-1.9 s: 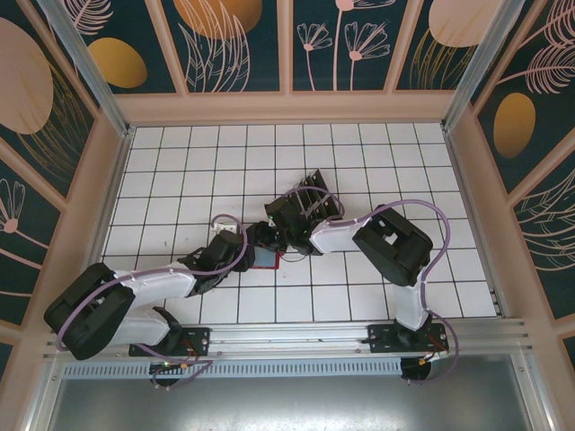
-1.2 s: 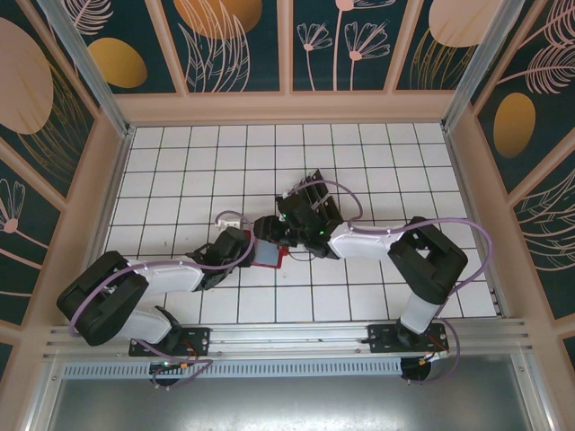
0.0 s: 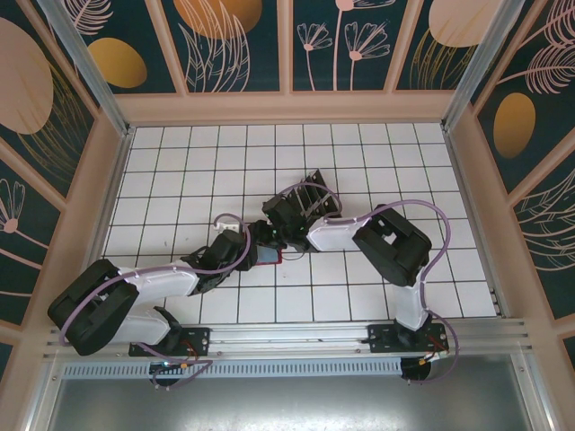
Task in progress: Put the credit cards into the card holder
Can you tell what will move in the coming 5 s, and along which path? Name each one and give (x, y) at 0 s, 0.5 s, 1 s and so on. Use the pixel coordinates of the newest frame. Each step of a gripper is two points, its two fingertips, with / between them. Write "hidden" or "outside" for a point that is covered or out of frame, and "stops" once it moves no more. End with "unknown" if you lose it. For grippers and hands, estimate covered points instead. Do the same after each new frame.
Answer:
red card holder: (254, 249) (256, 247) (260, 243) (257, 243) (255, 243) (255, 243) (256, 242) (258, 240) stops
robot's right gripper: (248, 236)/(259, 239) (248, 236)/(258, 238) (254, 233)/(264, 235) (266, 237)/(277, 240) (265, 237)/(277, 240) (255, 236)/(267, 239) (252, 235)/(263, 238) (250, 232)/(261, 235) (259, 224)/(271, 226) (267, 230)/(279, 231) (279, 230)/(292, 232)

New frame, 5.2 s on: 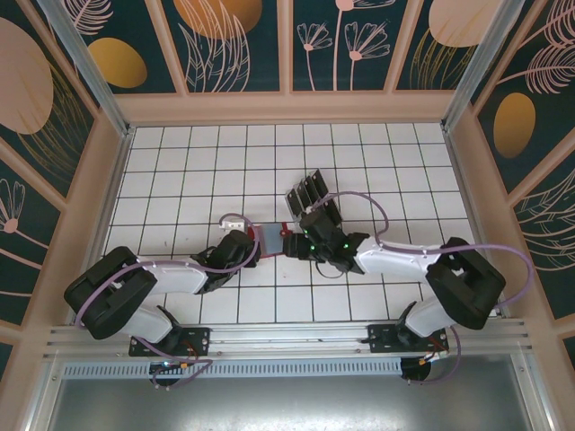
red card holder: (262, 241) (264, 241) (269, 241) (275, 244) (275, 244) (276, 250) stops
clear rack of black cards: (314, 202) (314, 202) (322, 186) stops
black credit card: hidden (307, 226) (314, 209) hidden (314, 209) stops
robot's left gripper: (244, 246)/(255, 246) (244, 246)/(256, 246) (248, 246)/(260, 246) (255, 248)/(266, 249) (255, 248)/(266, 249) (257, 249)/(268, 250) stops
robot's right gripper: (287, 244)/(300, 245) (304, 246)/(317, 248) (309, 225)/(322, 227) (289, 232)/(305, 232) (293, 238)/(305, 236) (312, 244)/(312, 244) (312, 247)/(323, 249) (285, 238)/(298, 240) (286, 238)/(298, 241) (278, 240)/(291, 243) (273, 239)/(285, 242)

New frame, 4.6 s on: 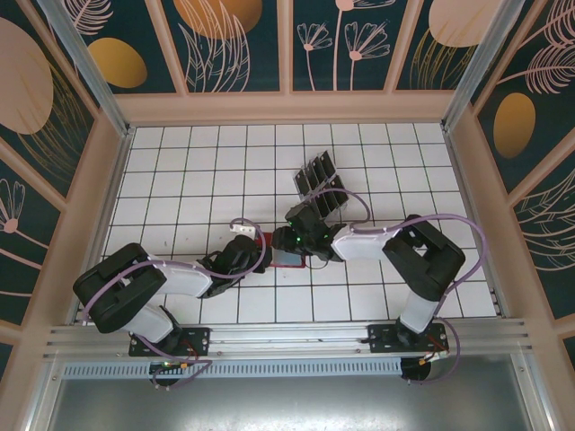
robot's left gripper: (259, 251)/(269, 251) (253, 253)/(269, 255) (243, 259)/(261, 262) (247, 257)/(258, 258) (242, 258)/(257, 260) (246, 256)/(262, 259) (246, 257)/(262, 260) (246, 256)/(262, 258) (246, 255)/(262, 257) (227, 246)/(247, 246) (236, 248)/(258, 250)
robot's right gripper: (276, 240)/(288, 243) (273, 239)/(284, 242) (270, 239)/(282, 242) (263, 241)/(274, 244) (259, 242)/(271, 244) (259, 241)/(270, 244) (258, 241)/(270, 244) (261, 237)/(272, 240) (269, 230)/(280, 234) (264, 238)/(275, 242) (270, 244)/(277, 247)

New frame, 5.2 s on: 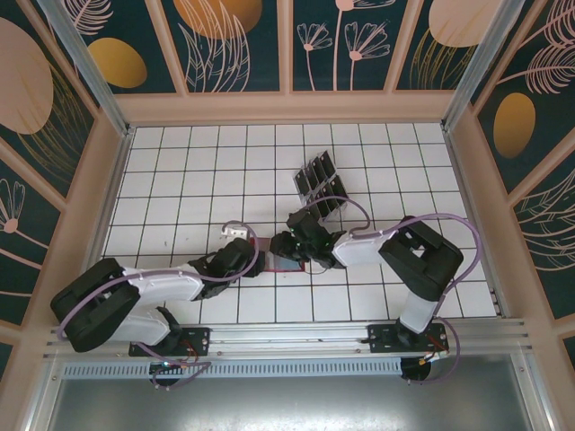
black credit card: (314, 209) (314, 209) (314, 209) (314, 209) (315, 210) (314, 209) (314, 209) (313, 207) (303, 197) (294, 209) (289, 248)
robot's left gripper: (238, 252)/(259, 254) (237, 252)/(257, 253) (238, 236)/(267, 237) (225, 218)/(256, 216) (225, 216)/(256, 214) (226, 217)/(257, 215) (227, 217)/(258, 215) (229, 218)/(259, 216) (230, 219)/(260, 217) (230, 223)/(260, 222) (228, 240)/(257, 240)
robot's right gripper: (273, 246)/(280, 248) (281, 244)/(288, 246) (291, 186)/(300, 186) (305, 198)/(313, 197) (313, 201)/(320, 199) (311, 207)/(317, 205) (312, 207)/(317, 206) (314, 206)/(314, 206) (311, 201)/(311, 201) (294, 206)/(294, 206) (290, 246)/(290, 246)

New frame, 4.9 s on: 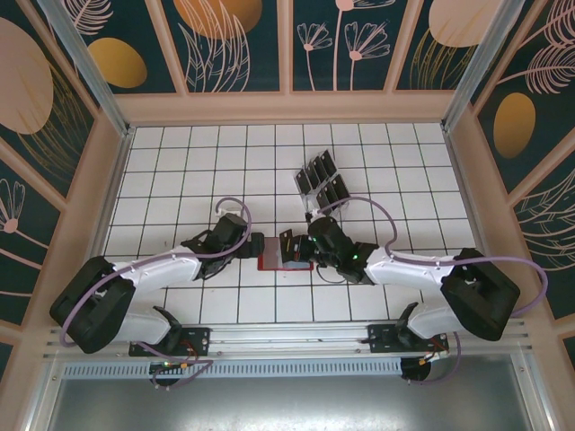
black credit card: (287, 246) (299, 254) (298, 251) (294, 249) (293, 250) (292, 251) (292, 251) (293, 251) (294, 252) (292, 250) (290, 247)
robot's left gripper: (228, 238)/(257, 238) (233, 244)/(262, 246) (235, 247)/(264, 250) (235, 247)/(265, 252) (233, 247)/(263, 250) (231, 251)/(261, 253) (236, 243)/(266, 246) (238, 245)/(268, 249) (236, 249)/(266, 253) stops
robot's right gripper: (290, 243)/(291, 244) (302, 252)/(302, 252) (302, 250)/(302, 250) (298, 246)/(298, 246) (297, 247)/(297, 247) (296, 249)/(296, 249) (294, 247)/(294, 247) (296, 248)/(296, 248) (298, 251)/(299, 251) (298, 250)/(298, 250) (295, 244)/(295, 244)

